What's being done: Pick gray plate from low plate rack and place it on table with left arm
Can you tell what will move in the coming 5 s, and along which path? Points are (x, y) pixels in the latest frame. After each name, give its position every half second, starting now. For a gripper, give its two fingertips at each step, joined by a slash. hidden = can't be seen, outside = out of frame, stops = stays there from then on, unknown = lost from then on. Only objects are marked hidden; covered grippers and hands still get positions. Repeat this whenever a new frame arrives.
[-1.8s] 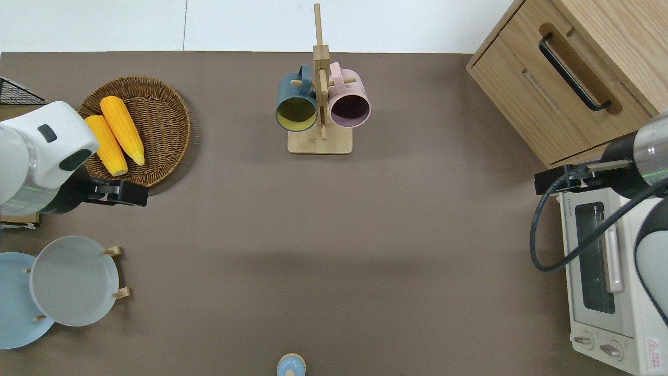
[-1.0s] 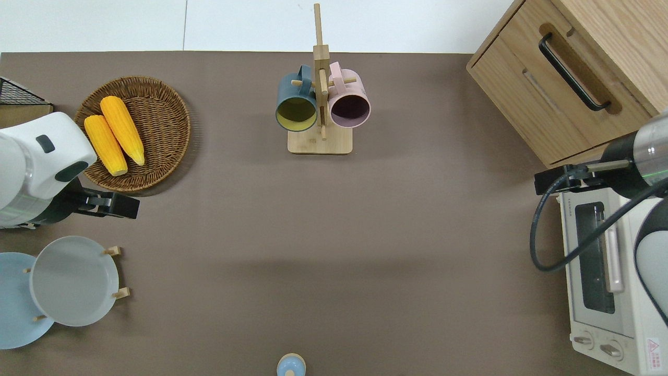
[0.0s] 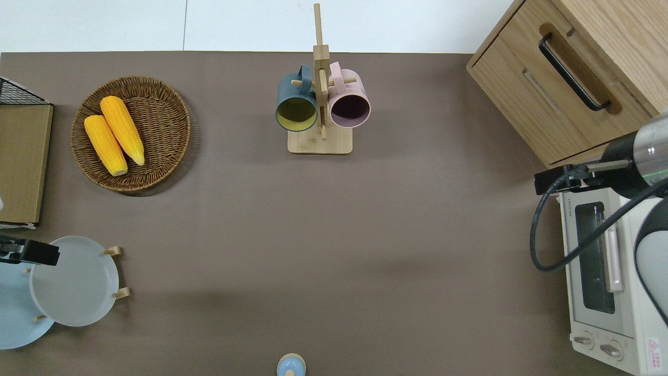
gray plate: (74, 281) (74, 281) (74, 281) (74, 281) (74, 281) (74, 281) (74, 281) (73, 281) (71, 282) (65, 285) (49, 294)
robot's left gripper: (55, 260)/outside (61, 268)/(7, 263) (68, 270)/(17, 265) (66, 275)/(15, 269) (74, 275)/(25, 269) (77, 276)/(30, 271) (74, 276)/(36, 271) (60, 273)/(55, 273) (60, 273)/(56, 273) (46, 275)/(41, 274) (28, 280)/(23, 280)

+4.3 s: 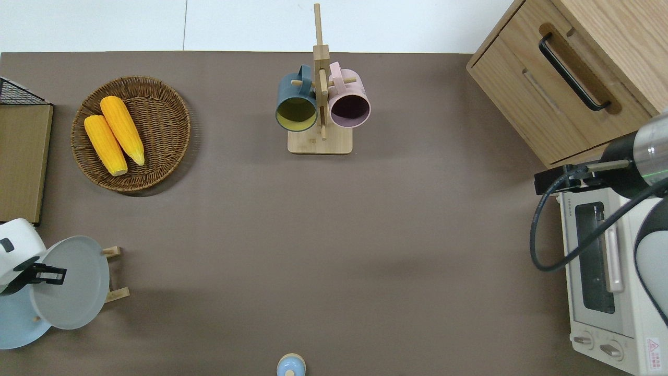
gray plate: (70, 282) (54, 291) (57, 299) (98, 305) (141, 305) (156, 303) (164, 303) (177, 302) (193, 300) stops
robot's left gripper: (55, 274)/(51, 273) (28, 277)/(24, 276) (36, 287)/(31, 286) (83, 294)/(79, 294) (127, 294)/(124, 294) (142, 292)/(140, 292) (149, 296)/(147, 296) (158, 293)/(156, 292) (178, 292)/(175, 292) stops

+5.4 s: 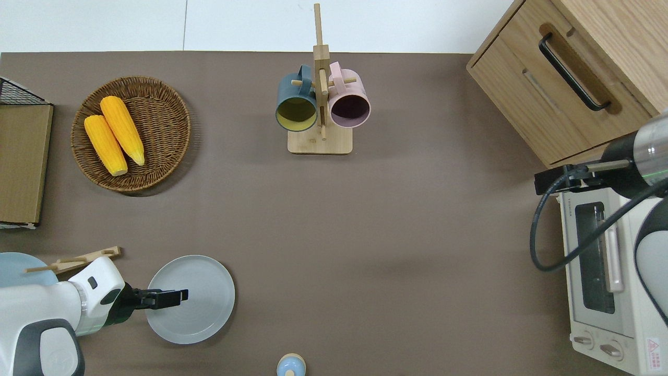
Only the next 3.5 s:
robot's left gripper: (186, 294)/(160, 293) (183, 286)/(151, 284) (161, 276)/(123, 272) (129, 279)/(80, 276) (117, 275)/(62, 273) (119, 273)/(62, 270) (138, 269)/(83, 262) (134, 261)/(79, 254)

